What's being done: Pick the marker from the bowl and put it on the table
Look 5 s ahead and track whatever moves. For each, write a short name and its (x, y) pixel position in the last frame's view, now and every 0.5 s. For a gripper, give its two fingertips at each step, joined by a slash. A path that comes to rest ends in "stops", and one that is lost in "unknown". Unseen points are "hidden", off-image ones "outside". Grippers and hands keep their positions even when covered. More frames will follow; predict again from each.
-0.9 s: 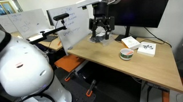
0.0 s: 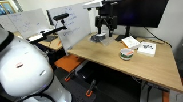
orange marker: (129, 53) (129, 53) (129, 53) (129, 53) (129, 53) (129, 53) (128, 52) (129, 52) (128, 51) (128, 50) (126, 48)
gripper: (110, 37)/(100, 34) (122, 38)/(116, 34) (126, 47)/(123, 42) (125, 52)/(123, 48) (127, 54)/(125, 51) (129, 55)/(127, 53) (129, 53)/(127, 50) (127, 53)/(125, 50) (129, 55)/(127, 53) (128, 53)/(127, 52) (131, 46)/(129, 45)

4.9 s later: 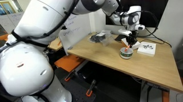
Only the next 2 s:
orange marker: (128, 48) (113, 47) (103, 48) (106, 52) (110, 53)
gripper: (131, 48)/(129, 47) (115, 39)/(114, 38) (104, 49)/(103, 48) (107, 53)/(105, 52) (110, 48)/(104, 46)

